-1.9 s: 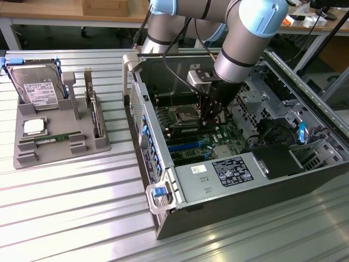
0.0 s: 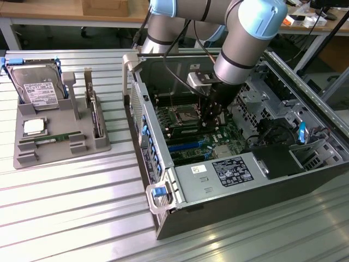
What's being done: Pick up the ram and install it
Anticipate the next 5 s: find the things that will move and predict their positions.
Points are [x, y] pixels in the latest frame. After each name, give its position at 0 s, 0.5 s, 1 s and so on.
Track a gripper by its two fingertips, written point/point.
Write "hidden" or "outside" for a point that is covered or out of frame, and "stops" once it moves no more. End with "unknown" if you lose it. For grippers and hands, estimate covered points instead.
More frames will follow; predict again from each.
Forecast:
gripper: [201, 127]/[201, 128] [200, 128]/[201, 129] [200, 126]/[202, 129] [203, 119]/[203, 119] [217, 117]/[217, 117] [228, 112]/[228, 112] [231, 107]/[231, 107] [231, 107]/[231, 107] [223, 112]/[223, 112] [218, 118]/[218, 118] [217, 122]/[217, 122]

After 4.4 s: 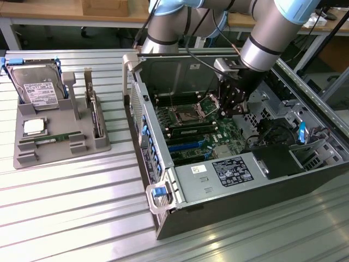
gripper: [219, 117]/[219, 117] [217, 121]/[217, 121] [216, 123]/[216, 123] [211, 122]/[211, 122] [197, 124]/[197, 124] [183, 126]/[183, 126] [176, 128]/[176, 128] [176, 129]/[176, 129] [178, 125]/[178, 125] [187, 124]/[187, 124] [204, 121]/[204, 121]

